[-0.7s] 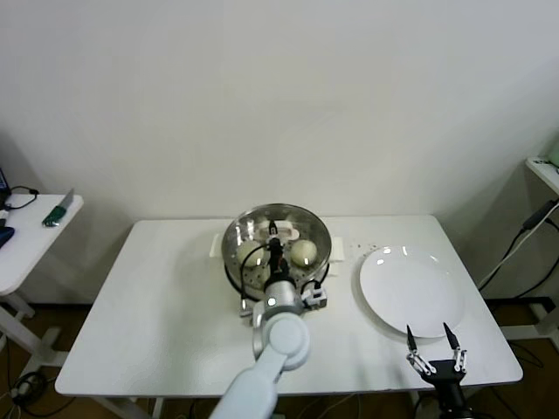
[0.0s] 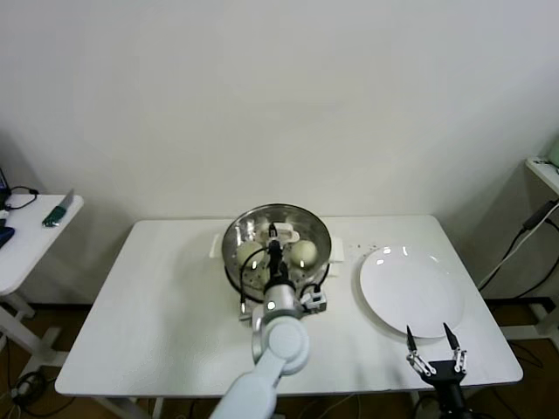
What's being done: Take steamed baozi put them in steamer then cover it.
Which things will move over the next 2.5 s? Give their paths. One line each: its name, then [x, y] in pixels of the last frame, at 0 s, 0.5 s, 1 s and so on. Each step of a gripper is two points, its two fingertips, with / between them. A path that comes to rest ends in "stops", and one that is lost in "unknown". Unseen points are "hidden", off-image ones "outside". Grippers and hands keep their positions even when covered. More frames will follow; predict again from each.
robot's left gripper: [271, 223]/[271, 225] [274, 216]/[277, 232] [233, 211]/[252, 235] [160, 251]/[196, 264] [151, 282]/[188, 286] [144, 306]/[180, 306]

